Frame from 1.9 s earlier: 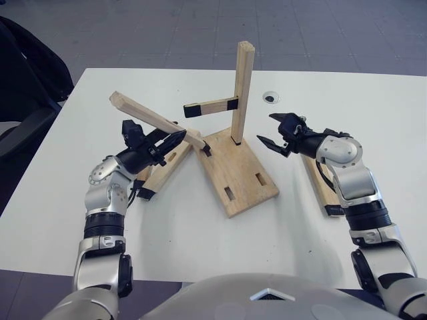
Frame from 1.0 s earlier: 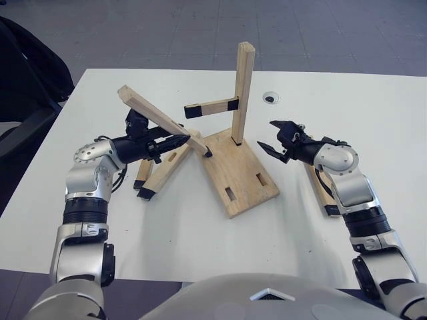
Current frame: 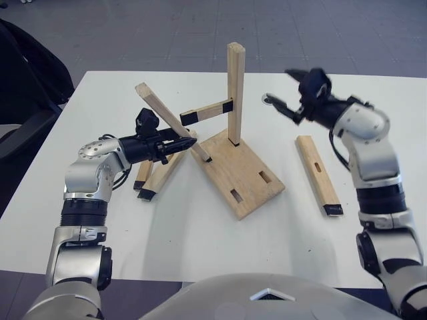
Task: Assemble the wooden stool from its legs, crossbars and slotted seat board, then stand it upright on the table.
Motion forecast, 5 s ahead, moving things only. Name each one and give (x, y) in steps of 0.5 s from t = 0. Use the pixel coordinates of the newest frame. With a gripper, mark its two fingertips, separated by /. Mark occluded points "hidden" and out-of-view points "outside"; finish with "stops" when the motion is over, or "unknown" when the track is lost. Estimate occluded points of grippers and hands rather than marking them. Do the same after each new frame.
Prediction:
slotted wooden seat board: (238, 173) (240, 171) (241, 170) (248, 167) (249, 166) (251, 167) (250, 178) (252, 180) (255, 177) (258, 175) (249, 176)
wooden stool leg: (172, 122) (180, 118) (187, 115) (196, 115) (197, 114) (199, 114) (198, 120) (201, 120) (205, 119) (209, 118) (209, 112)
wooden stool leg: (236, 94) (243, 94) (250, 93) (255, 92) (256, 91) (258, 91) (264, 100) (267, 101) (270, 100) (274, 98) (276, 103)
crossbar with two black ends: (207, 112) (214, 111) (220, 110) (227, 109) (228, 110) (230, 112) (233, 120) (236, 121) (239, 120) (242, 118) (243, 118)
left gripper: (189, 130)/(197, 139) (195, 127)/(203, 137) (199, 125)/(208, 137) (207, 123)/(217, 135) (209, 122)/(219, 134) (211, 122)/(220, 135) (210, 129)/(218, 143) (212, 134)/(220, 147) (214, 137)/(224, 150) (217, 141)/(227, 153) (182, 107)/(197, 116)
right gripper: (285, 71)/(265, 95) (263, 36)/(245, 63) (213, 47)/(206, 71) (195, 2)/(187, 19) (214, 51)/(208, 65) (224, 89)/(219, 99) (321, 23)/(310, 32) (328, 44)/(318, 51) (307, 93)/(300, 98) (286, 141)/(282, 145) (278, 157)/(275, 161)

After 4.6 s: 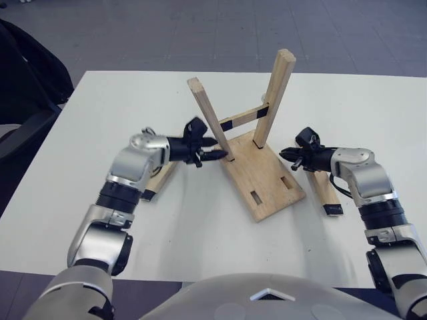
slotted wooden seat board: (259, 175) (247, 176) (235, 178) (229, 177) (228, 177) (228, 177) (229, 179) stops
wooden stool leg: (210, 118) (209, 111) (208, 104) (202, 103) (200, 103) (200, 103) (200, 105) stops
wooden stool leg: (274, 98) (276, 104) (278, 110) (272, 110) (271, 109) (271, 109) (271, 111) stops
crossbar with two black ends: (243, 118) (243, 118) (242, 117) (236, 117) (234, 117) stops
wooden stool leg: (320, 175) (317, 174) (314, 172) (307, 171) stops
left gripper: (218, 141)/(228, 153) (173, 98)/(190, 106) (128, 55)/(151, 59) (196, 9)/(213, 11) (200, 0)/(215, 0) outside (191, 29)/(209, 33) (137, 6)/(155, 7) (129, 164)/(145, 166) (133, 175)/(149, 179) (127, 171)/(142, 176)
right gripper: (282, 151)/(279, 154) (277, 159)/(275, 163) (272, 168)/(270, 172) (263, 162)/(260, 166) (260, 162)/(258, 166) (260, 163)/(258, 166) (261, 164)/(258, 168) (269, 150)/(266, 154) (313, 154)/(308, 156) (306, 153)/(300, 155) (304, 153)/(300, 155)

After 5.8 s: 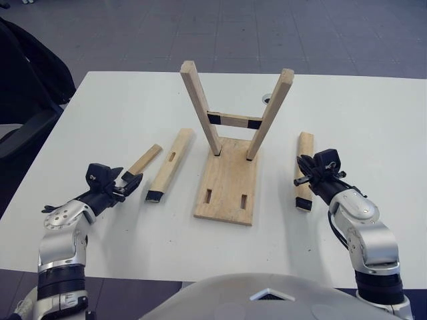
crossbar with one black end: (142, 163) (146, 164) (174, 117) (201, 70) (220, 44) (226, 51) (242, 67) (293, 121) (327, 149) (326, 147) (317, 154)
wooden stool leg: (305, 171) (305, 171) (305, 171) (305, 171) (305, 171) (305, 171) (305, 171) (305, 171) (308, 170) (312, 173) (310, 179)
left gripper: (123, 168)/(143, 173) (133, 173)/(145, 178) (154, 134)/(168, 143) (174, 95)/(191, 107) (189, 73)/(207, 88) (194, 77)/(212, 94) (197, 89)/(213, 107) (186, 139)/(200, 153) (180, 170)/(193, 181) stops
right gripper: (302, 155)/(296, 157) (302, 155)/(296, 157) (280, 109)/(273, 110) (258, 64)/(251, 63) (246, 34)/(237, 32) (246, 26)/(237, 24) (255, 32)/(247, 31) (302, 96)/(295, 97) (333, 130)/(327, 134) (331, 130)/(325, 133) (323, 134)/(314, 135)

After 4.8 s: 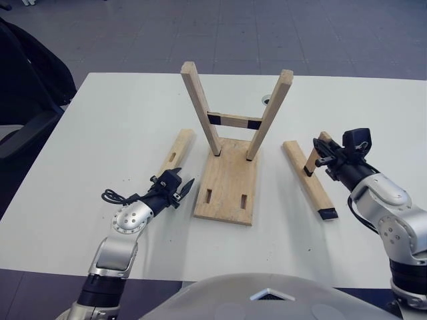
crossbar with one black end: (317, 154) (316, 153) (316, 152) (315, 153) (314, 153) (296, 162) (282, 171) (280, 173) (283, 170) hidden hidden
wooden stool leg: (310, 179) (310, 179) (310, 178) (310, 178) (310, 178) (309, 177) (309, 179) (309, 179) (312, 172) (297, 112) (278, 39)
left gripper: (181, 168)/(195, 178) (181, 169)/(195, 179) (181, 169)/(195, 179) (181, 167)/(195, 177) (182, 167)/(195, 177) (182, 168)/(196, 178) (183, 170)/(196, 180) (183, 173)/(196, 183) (182, 174)/(196, 183) (168, 121)/(164, 120) (149, 55)/(125, 40)
right gripper: (321, 138)/(314, 139) (325, 128)/(314, 129) (329, 117)/(314, 120) (318, 76)/(308, 76) (307, 82)/(299, 81) (307, 119)/(297, 118) (327, 115)/(314, 115) (324, 171)/(311, 173) (329, 187)/(313, 189) (314, 120)/(307, 120) (295, 34)/(297, 34)

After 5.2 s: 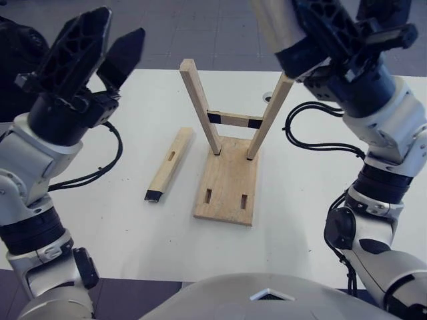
slotted wooden seat board: (227, 181) (227, 181) (227, 181) (227, 181) (227, 181) (227, 181) (227, 181) (227, 181) (228, 180) (239, 171) (241, 169)
wooden stool leg: (270, 113) (270, 113) (270, 113) (270, 113) (270, 113) (270, 113) (270, 113) (270, 113) (271, 113) (263, 98) (260, 94)
crossbar with two black ends: (234, 120) (234, 120) (234, 120) hidden (234, 120) (234, 120) (234, 120) (234, 120) (235, 120) (231, 112) (230, 110)
crossbar with one black end: hidden hidden (167, 3) (175, 2) (188, 3) (201, 23) (207, 57) (214, 91) (226, 112) (242, 124) (246, 131)
wooden stool leg: (270, 10) (220, 24) (182, 35) (186, 44) (195, 50) (190, 62) (174, 81) (158, 100) (169, 116) (193, 131) (203, 139)
left gripper: (142, 29)/(109, 8) (188, 16)/(133, 19) (229, 13)/(169, 34) (236, 27)/(204, 41) (240, 33)/(217, 40) (232, 54)/(221, 61) (212, 85)/(213, 94) (191, 115)/(206, 127) (196, 132)/(213, 146) (212, 143)/(230, 153) (217, 148)/(235, 157)
right gripper: (287, 0)/(294, 0) (259, 48)/(261, 43) (234, 83)/(231, 74) (227, 91)/(224, 83) (235, 100)/(232, 92) (241, 118)/(239, 115) (243, 150)/(241, 156) (245, 182)/(244, 197) (241, 188)/(243, 207) (259, 168)/(262, 187) (263, 164)/(265, 183)

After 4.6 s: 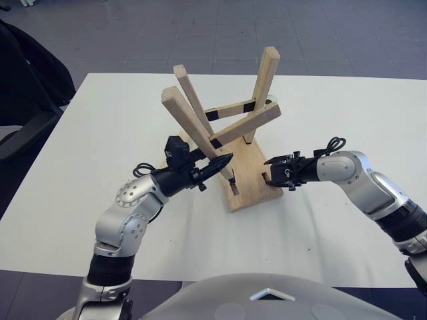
slotted wooden seat board: (242, 169) (240, 169) (239, 168) (239, 167) (239, 166) (239, 165) (237, 152) (236, 144) stops
wooden stool leg: (197, 109) (195, 108) (193, 108) (195, 105) (198, 102) (201, 99) (212, 83) (217, 73) stops
wooden stool leg: (262, 94) (259, 93) (257, 93) (260, 93) (263, 94) (267, 94) (273, 86) (277, 81) stops
crossbar with two black ends: (230, 110) (230, 110) (229, 109) (230, 108) (231, 107) (234, 106) (241, 93) (246, 85) stops
crossbar with one black end: (245, 125) (246, 132) (248, 139) (249, 148) (250, 158) (251, 162) (240, 145) (232, 133) stops
wooden stool leg: (198, 134) (205, 140) (211, 146) (210, 153) (207, 161) (207, 163) (199, 139) (193, 123) stops
wooden stool leg: (169, 165) (169, 165) (169, 165) (169, 165) (169, 165) (169, 165) (169, 165) hidden hidden hidden (229, 21)
left gripper: (215, 145)/(234, 154) (218, 148)/(235, 158) (222, 152)/(237, 162) (220, 157)/(235, 170) (218, 162)/(233, 179) (209, 176)/(223, 198) (191, 162)/(208, 182) (166, 118)/(185, 132) (139, 69)/(158, 77) (111, 20)/(130, 22) (161, 33)/(179, 37)
right gripper: (264, 163)/(266, 183) (262, 164)/(264, 183) (261, 164)/(262, 183) (260, 164)/(259, 182) (260, 164)/(256, 182) (264, 164)/(258, 182) (287, 159)/(278, 174) (302, 135)/(291, 144) (303, 99)/(292, 105) (304, 64)/(294, 66) (276, 39)/(287, 26)

